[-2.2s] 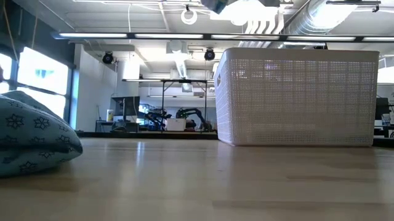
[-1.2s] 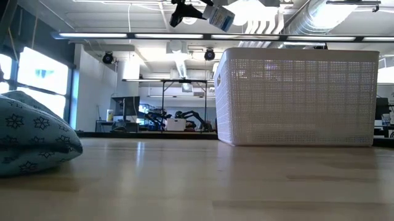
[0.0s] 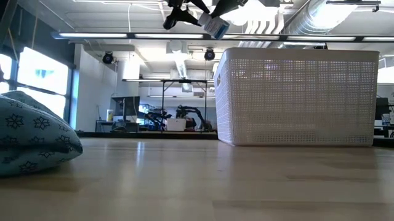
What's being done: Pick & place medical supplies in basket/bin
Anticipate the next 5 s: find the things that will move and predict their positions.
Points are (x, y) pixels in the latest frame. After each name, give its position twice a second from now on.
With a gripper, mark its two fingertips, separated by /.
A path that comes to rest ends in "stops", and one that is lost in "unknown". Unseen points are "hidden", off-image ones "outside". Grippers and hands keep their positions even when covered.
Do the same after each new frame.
white bottle with blue label: (214, 25) (214, 26) (214, 28) (214, 27) (214, 26) (213, 25) (213, 16) (215, 0) hidden hidden hidden
robot's left gripper: (202, 24)/(209, 11) (201, 26)/(208, 13) (201, 25)/(209, 12) (201, 26)/(209, 13) (201, 24)/(208, 11) (201, 25)/(209, 12) (197, 23)/(204, 4) (194, 0)/outside outside outside outside
robot's right gripper: (212, 16)/(214, 17) (206, 18)/(207, 19) (208, 23)/(210, 23) (209, 23)/(210, 23) (214, 30)/(217, 29) (212, 27)/(215, 27) (212, 27)/(215, 27) outside outside outside outside

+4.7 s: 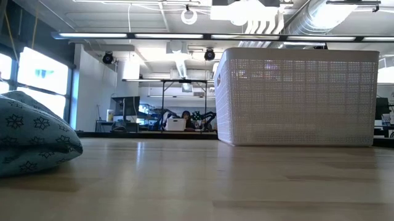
robot's left gripper: outside outside outside outside outside outside outside outside outside (203, 11)/outside (188, 19)/outside
robot's right gripper: outside outside outside outside outside outside outside outside outside outside (230, 21)/(231, 29)

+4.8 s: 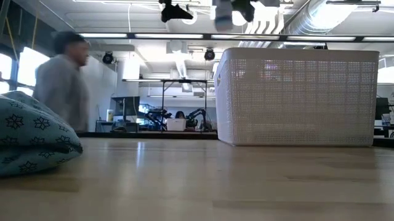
robot's left gripper: (193, 18)/outside (192, 11)/outside (193, 10)/outside (194, 9)/outside (198, 4)/outside (199, 1)/outside outside outside outside outside (188, 5)/outside
robot's right gripper: outside/(219, 7) (237, 49)/(240, 55) (248, 88)/(251, 92) (248, 95)/(251, 99) (254, 108)/(258, 111) (255, 110)/(260, 113) (250, 80)/(254, 86) (261, 58)/(264, 65) (269, 24)/(270, 33) (295, 3)/(290, 26) (276, 59)/(279, 69)

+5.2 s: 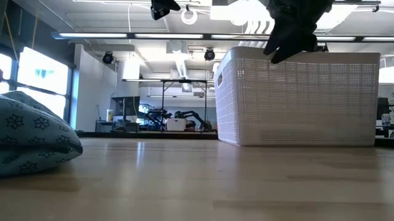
robot's left gripper: (178, 10)/outside (179, 8)/outside outside outside outside outside outside outside outside outside outside
robot's right gripper: (264, 63)/(271, 71) (254, 61)/(263, 68) (250, 54)/(259, 64) outside/(322, 28) outside outside outside outside outside outside outside

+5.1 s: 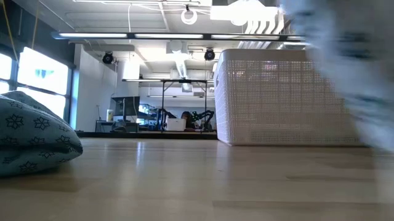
white patterned soft packet: (364, 58) (281, 7) (290, 17) (291, 40) hidden hidden hidden hidden hidden hidden hidden
robot's right gripper: outside outside outside (282, 15)/(282, 15) (278, 46)/(278, 46) (276, 64)/(276, 64) (267, 82)/(267, 82) (270, 68)/(273, 73) (293, 72)/(295, 78) (287, 82)/(286, 88) (288, 87)/(286, 96)

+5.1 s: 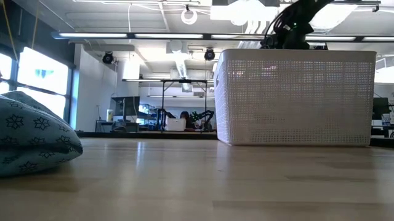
robot's right gripper: (289, 87)/(286, 97) (288, 80)/(285, 92) (305, 101)/(303, 110) (305, 96)/(303, 100) (304, 82)/(301, 85) (317, 88)/(312, 93) (320, 97)/(313, 102) (318, 94)/(313, 98) (284, 78)/(287, 83) (297, 99)/(300, 101) (272, 77)/(277, 79)

